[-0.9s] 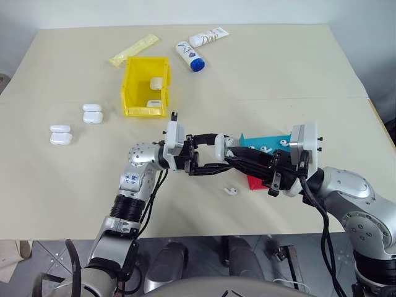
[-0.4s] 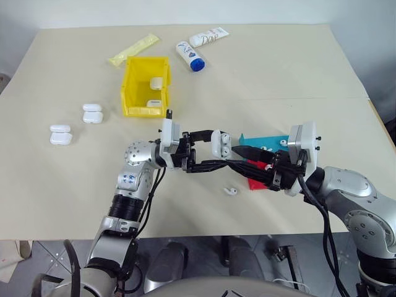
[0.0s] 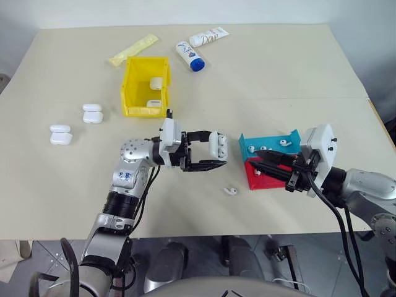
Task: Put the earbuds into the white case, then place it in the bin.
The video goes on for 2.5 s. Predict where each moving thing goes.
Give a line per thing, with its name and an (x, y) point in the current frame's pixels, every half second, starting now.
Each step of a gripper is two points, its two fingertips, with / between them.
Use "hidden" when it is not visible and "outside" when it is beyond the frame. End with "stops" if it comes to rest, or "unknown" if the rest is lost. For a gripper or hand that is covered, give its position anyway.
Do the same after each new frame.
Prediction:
white earbud case: (218, 146) (229, 144) (228, 147) (219, 139) (182, 112) (152, 83)
white earbud: (222, 152) (233, 149) hidden hidden hidden hidden
left gripper: (221, 134)/(226, 163) (230, 132)/(235, 158) (227, 134)/(232, 159) (219, 127)/(224, 152) (179, 103)/(189, 123) (147, 78)/(163, 92)
right gripper: (254, 152)/(248, 161) (230, 128)/(229, 130) (230, 135)/(229, 137) (248, 132)/(247, 134) (280, 139)/(270, 161) (279, 139)/(266, 166)

